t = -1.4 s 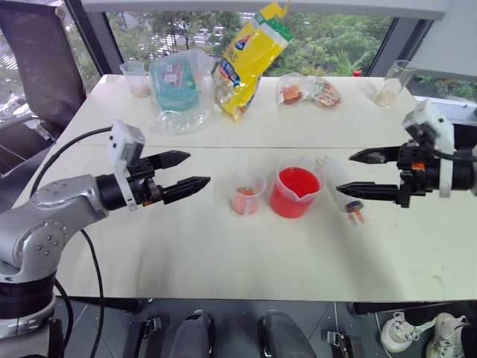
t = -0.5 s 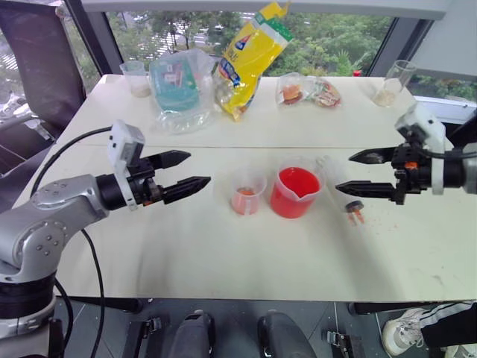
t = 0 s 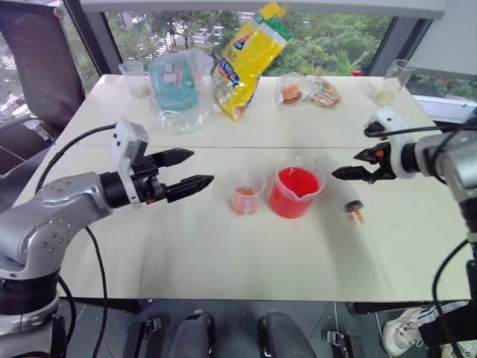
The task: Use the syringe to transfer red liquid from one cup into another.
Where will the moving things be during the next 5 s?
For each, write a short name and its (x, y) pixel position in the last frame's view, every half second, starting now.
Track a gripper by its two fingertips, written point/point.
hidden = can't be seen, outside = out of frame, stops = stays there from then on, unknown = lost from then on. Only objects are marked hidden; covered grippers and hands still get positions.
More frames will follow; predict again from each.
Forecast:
clear plastic syringe: (340, 187) (335, 148) (330, 109) (317, 83) (306, 139) (301, 147) (296, 154) (297, 152) (300, 148) (303, 144) (301, 140)
left gripper: (214, 177)/(195, 153) (217, 171)/(198, 146) (221, 165)/(201, 139) (227, 156)/(208, 129) (260, 141)/(245, 110) (287, 141)/(272, 113) (314, 140)/(299, 116) (318, 129)/(308, 115) (319, 118)/(311, 110) (319, 107)/(315, 104) (301, 111)/(290, 98)
right gripper: (331, 174)/(353, 157) (323, 137)/(346, 123) (314, 101)/(338, 88) (301, 75)/(326, 66) (289, 133)/(312, 125) (285, 142)/(308, 134) (280, 150)/(303, 143) (281, 150)/(303, 143) (284, 149)/(306, 141) (287, 148)/(309, 140) (284, 144)/(307, 136)

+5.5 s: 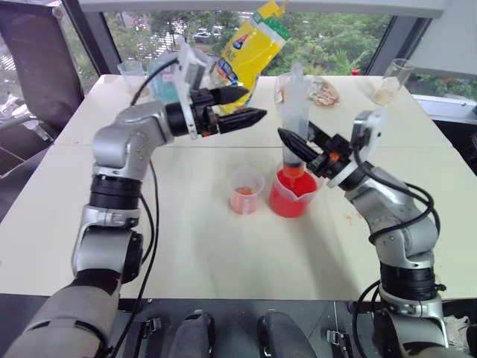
clear plastic syringe: (294, 126) (271, 132) (248, 139) (242, 139) (243, 140) (242, 144) (243, 146) (249, 141) (295, 94) (331, 120) (339, 188)
left gripper: (267, 112)/(250, 90) (254, 95)/(234, 75) (240, 78)/(218, 60) (234, 88)/(211, 69) (240, 91)/(227, 79) (241, 98)/(237, 92) (242, 107)/(237, 99) (252, 122)/(240, 104) (234, 147)/(219, 125) (225, 166)/(208, 142) (226, 178)/(208, 153)
right gripper: (277, 129)/(301, 119) (255, 136)/(277, 125) (232, 143)/(254, 131) (227, 144)/(248, 131) (227, 145)/(248, 132) (227, 148)/(248, 134) (227, 146)/(249, 134) (233, 136)/(254, 125) (278, 87)/(301, 79) (315, 114)/(332, 107) (323, 178)/(337, 171)

